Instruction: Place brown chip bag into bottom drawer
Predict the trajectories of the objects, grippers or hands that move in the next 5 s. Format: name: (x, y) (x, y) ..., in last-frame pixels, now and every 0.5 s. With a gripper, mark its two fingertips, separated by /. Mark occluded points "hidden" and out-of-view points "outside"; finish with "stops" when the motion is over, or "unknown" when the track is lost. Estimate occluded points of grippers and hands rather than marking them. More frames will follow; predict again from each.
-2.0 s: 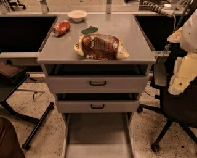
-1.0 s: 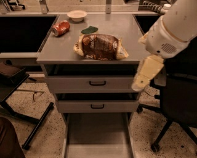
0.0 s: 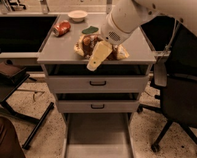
brown chip bag: (101, 47) (101, 47) (101, 47) (101, 47) (101, 47) (104, 47) (104, 44) (108, 44) (111, 49) (109, 59) (106, 67)
robot gripper: (91, 69)/(89, 67) (89, 63)/(87, 60) (93, 59)/(91, 55) (99, 55)/(99, 51) (106, 52)/(106, 46) (112, 50)/(113, 46) (112, 47)/(113, 46) (117, 45)/(118, 43) (122, 48)/(123, 47) (122, 58)/(123, 56) (119, 65)/(119, 63)

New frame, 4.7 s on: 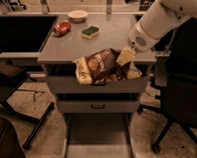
brown chip bag: (106, 67) (106, 67) (102, 78) (96, 94) (94, 112) (93, 113) (95, 128) (98, 140) (102, 139) (99, 140) (95, 144)
robot gripper: (119, 65)/(120, 63) (118, 65)/(119, 63) (114, 77)/(115, 75) (108, 94)/(109, 93) (104, 111)/(105, 110) (103, 113)/(104, 112) (103, 128)/(104, 126) (105, 140)/(105, 139) (107, 137)/(108, 135) (105, 140)/(106, 139) (102, 146)/(102, 145)

